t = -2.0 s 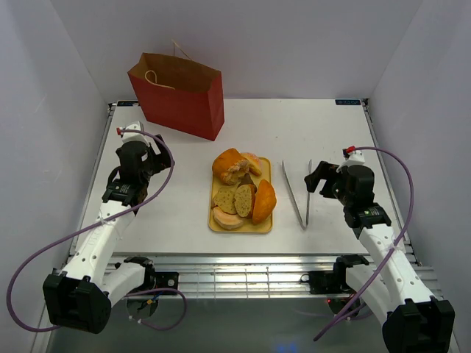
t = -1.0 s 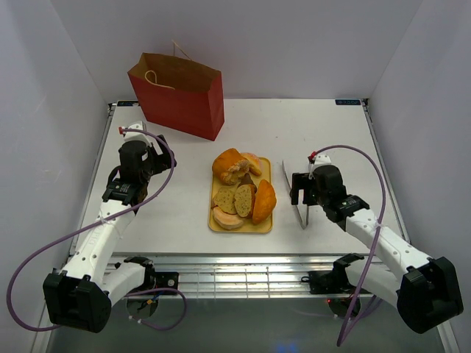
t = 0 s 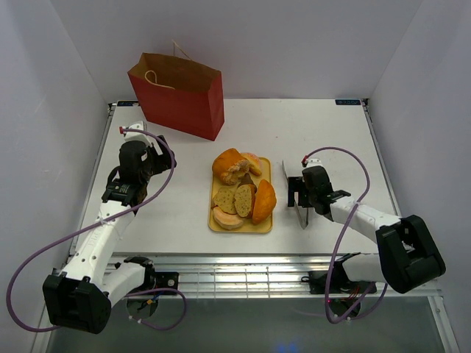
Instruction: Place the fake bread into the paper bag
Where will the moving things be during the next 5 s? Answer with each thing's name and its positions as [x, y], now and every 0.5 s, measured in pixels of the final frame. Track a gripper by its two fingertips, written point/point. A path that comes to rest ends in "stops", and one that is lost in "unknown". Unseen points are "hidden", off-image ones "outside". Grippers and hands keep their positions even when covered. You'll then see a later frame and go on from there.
metal tongs: [301, 195] [301, 195] [302, 195] [303, 192] [305, 187] [305, 180] [296, 183] [293, 196] [289, 204] [286, 205] [283, 205]
robot's right gripper: [290, 199]/[311, 197] [288, 197]/[311, 197] [291, 195]/[311, 195] [293, 195]/[309, 195] [295, 187]/[311, 187] [295, 180]/[312, 180] [285, 183]/[300, 181] [281, 199]/[295, 196] [278, 207]/[292, 203] [276, 208]/[291, 205] [274, 209]/[288, 205]

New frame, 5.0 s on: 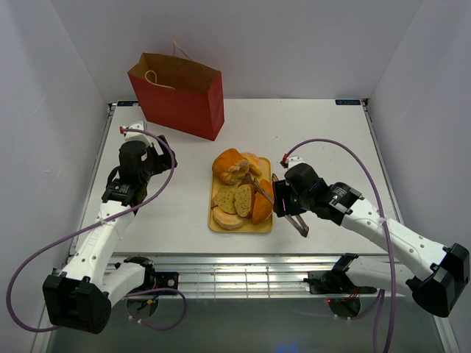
metal tongs: [283, 205] [283, 207] [279, 192] [274, 174] [258, 142] [230, 87] [214, 67] [208, 74] [206, 80] [206, 80] [216, 71]
orange bread wedge: [263, 201] [263, 201] [257, 187] [250, 169] [233, 136] [207, 78] [193, 52] [189, 60] [189, 68] hidden [170, 92]
robot's right gripper: [274, 209]/[288, 205] [276, 209]/[283, 207] [277, 206]/[284, 204] [273, 188]/[279, 186] [251, 143]/[257, 141] [223, 85]/[228, 83] [209, 65]/[215, 63] [204, 78]/[209, 76] [201, 86]/[211, 82] [200, 86]/[212, 82] [211, 77]/[224, 71]

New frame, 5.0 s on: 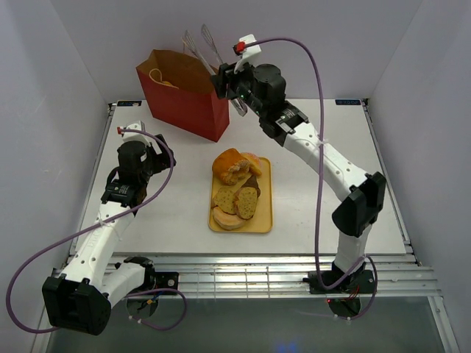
metal tongs: [216, 71] [251, 123] [260, 162] [264, 185] [264, 188] [260, 187] [259, 185] [260, 185] [262, 178] [262, 167] [254, 143]
large round orange bun: [230, 167] [230, 167] [230, 167] [230, 167] [230, 167] [229, 165] [229, 163] [229, 163] [237, 161] [230, 147] [222, 122]
robot's right gripper: [211, 77]/[224, 71] [243, 129]/[255, 123] [258, 184]/[269, 179] [257, 189]/[267, 184] [255, 193]/[265, 187] [253, 194]/[264, 189] [252, 188]/[259, 185] [254, 186]/[258, 185] [256, 180]/[259, 179] [257, 172]/[260, 171] [249, 146]/[252, 145]

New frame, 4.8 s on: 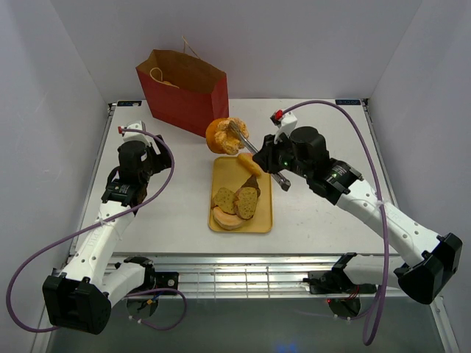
metal tongs: [260, 156] [243, 116] [220, 80] [213, 74] [214, 77] [213, 81] [215, 81] [229, 82] [253, 128] [274, 166] [273, 173]
large round orange bun: [227, 136] [212, 94] [192, 54] [189, 51] [194, 56] [193, 89] hidden hidden hidden hidden hidden
robot's right gripper: [253, 157]/[256, 155] [238, 121]/[241, 120] [214, 80]/[217, 79] [207, 76]/[210, 75] [211, 78]/[214, 78] [207, 87]/[213, 86] [208, 88]/[214, 86] [221, 86]/[228, 83] [249, 137]/[257, 134] [267, 169]/[276, 165] [265, 177]/[278, 172]

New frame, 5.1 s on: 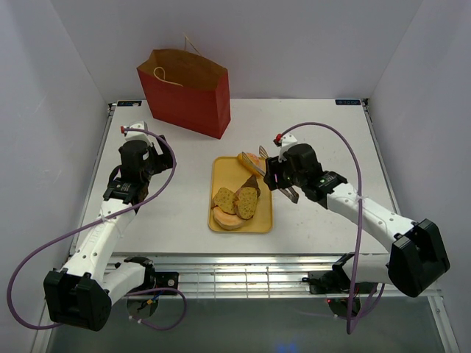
metal tongs: [272, 176] [273, 178] [272, 179] [271, 178] [269, 172] [266, 138] [240, 90] [229, 85] [228, 85] [230, 85] [248, 99]
pink-topped yellow pastry: [250, 164] [251, 163] [251, 164] [251, 164] [248, 157] [238, 115] [212, 64] [202, 62] [204, 74] hidden hidden
robot's right gripper: [264, 179]/[278, 174] [265, 181]/[278, 176] [264, 183]/[278, 178] [264, 182]/[276, 177] [265, 175]/[272, 173] [261, 143]/[268, 140] [237, 93]/[243, 91] [222, 88]/[230, 86] [221, 90]/[233, 86] [221, 89]/[233, 85] [241, 103]/[254, 98]

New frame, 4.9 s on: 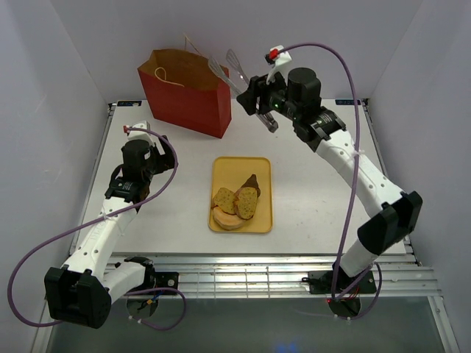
metal tongs: [245, 92] [265, 144] [277, 180] [274, 188] [273, 190] [272, 191] [273, 194] [272, 190] [269, 167] [260, 129] [244, 88]
dark brown croissant: [249, 189] [249, 189] [249, 189] [249, 189] [249, 189] [249, 189] [249, 189] [249, 185] [244, 162] [234, 125] [219, 81]
seeded bread slice with crust: [246, 203] [246, 203] [246, 203] [246, 203] [246, 203] [246, 203] [246, 203] [245, 204] [245, 201] [264, 206] [268, 207]
robot's right gripper: [238, 97]/[251, 92] [258, 150]/[270, 145] [270, 186]/[282, 182] [266, 190]/[278, 187] [265, 192]/[276, 190] [264, 193]/[275, 191] [266, 197]/[274, 195] [266, 192]/[270, 191] [266, 171]/[270, 170] [256, 132]/[260, 131] [237, 83]/[241, 83]

